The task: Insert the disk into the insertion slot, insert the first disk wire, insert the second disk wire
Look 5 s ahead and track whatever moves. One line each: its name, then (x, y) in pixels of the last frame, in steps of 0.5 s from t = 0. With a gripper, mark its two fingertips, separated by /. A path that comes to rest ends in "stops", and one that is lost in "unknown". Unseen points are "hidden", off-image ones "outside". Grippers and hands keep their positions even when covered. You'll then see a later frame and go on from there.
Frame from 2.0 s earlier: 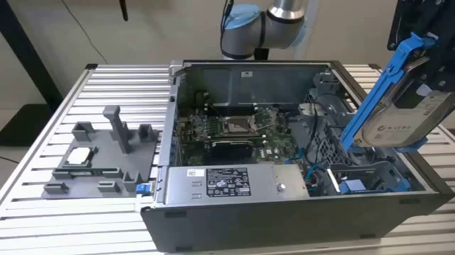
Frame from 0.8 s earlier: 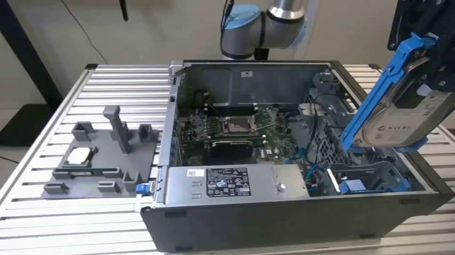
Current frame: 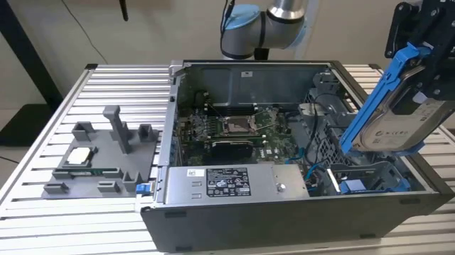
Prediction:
hard disk in blue caddy: (401, 108) (399, 112) (397, 115) (395, 119) (394, 122) (393, 125) (393, 126) (392, 128) (391, 129) (390, 131) (389, 132)
gripper: (388, 99)/(400, 111) (386, 104)/(397, 116) (384, 107)/(395, 119) (383, 110)/(393, 122) (382, 113)/(393, 125) (382, 116)/(392, 128) (381, 118)/(391, 130) (381, 118)/(391, 130) (380, 119)/(390, 131) (379, 121)/(389, 133) (378, 122)/(388, 134)

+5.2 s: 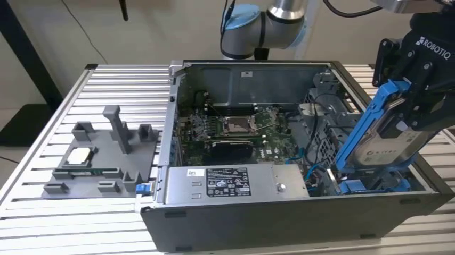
hard disk in blue caddy: (389, 133) (386, 137) (383, 140) (382, 142) (381, 144) (380, 146) (378, 149) (376, 153) (373, 156) (370, 161) (365, 168)
gripper: (377, 123)/(387, 135) (375, 127)/(384, 139) (372, 129)/(381, 141) (372, 130)/(381, 142) (371, 133)/(380, 144) (370, 135)/(379, 146) (369, 137)/(378, 149) (366, 141)/(375, 153) (364, 145)/(372, 157) (362, 148)/(369, 160) (361, 149)/(369, 161)

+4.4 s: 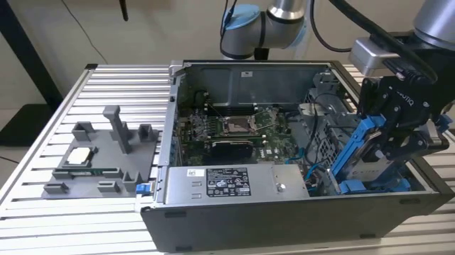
hard disk in blue caddy: (370, 159) (366, 167) (362, 174) (358, 181) stops
gripper: (362, 148)/(370, 160) (361, 149)/(369, 160) (361, 148)/(369, 161) (361, 145)/(371, 161) (363, 142)/(374, 158) (365, 139)/(376, 155) (364, 137)/(376, 152) (361, 132)/(372, 147) (358, 127)/(368, 142) (356, 124)/(366, 138) (355, 121)/(364, 135)

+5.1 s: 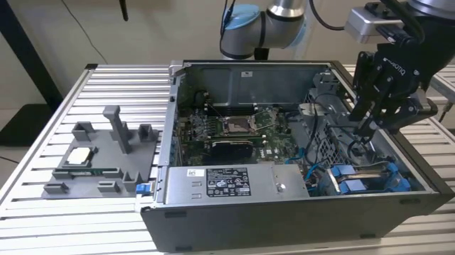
gripper: (355, 120)/(364, 134) (355, 120)/(364, 134) (357, 121)/(366, 135) (357, 120)/(366, 134) (358, 122)/(364, 132) (360, 124)/(363, 130) (360, 125)/(363, 129) (360, 125)/(363, 129) (360, 126)/(363, 131) (362, 129)/(364, 133) (365, 132)/(368, 136)

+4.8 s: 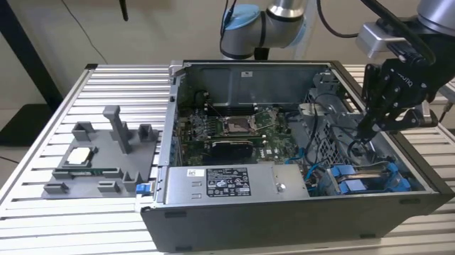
black disk wire: (343, 130) (345, 130) (346, 131) (347, 132) (348, 132) (348, 133) (348, 135) (349, 136) (350, 137) stops
gripper: (364, 131)/(366, 135) (368, 134)/(371, 138) (370, 138)/(373, 142) (370, 138)/(373, 142) (370, 138)/(373, 142) (370, 139)/(373, 144) (371, 143)/(374, 148) (371, 147)/(375, 151) (371, 149)/(375, 153) (374, 151)/(378, 156) (375, 153)/(379, 157)

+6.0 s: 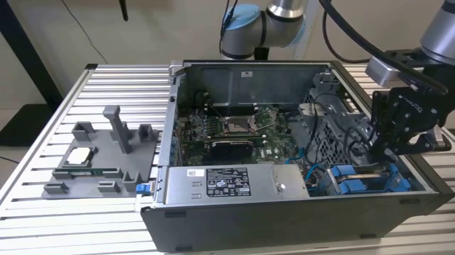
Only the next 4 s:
gripper: (376, 155)/(379, 160) (378, 158)/(381, 162) (378, 160)/(381, 164) (377, 160)/(380, 165) (377, 160)/(380, 165) (378, 161)/(381, 165) (377, 162)/(380, 167) stops

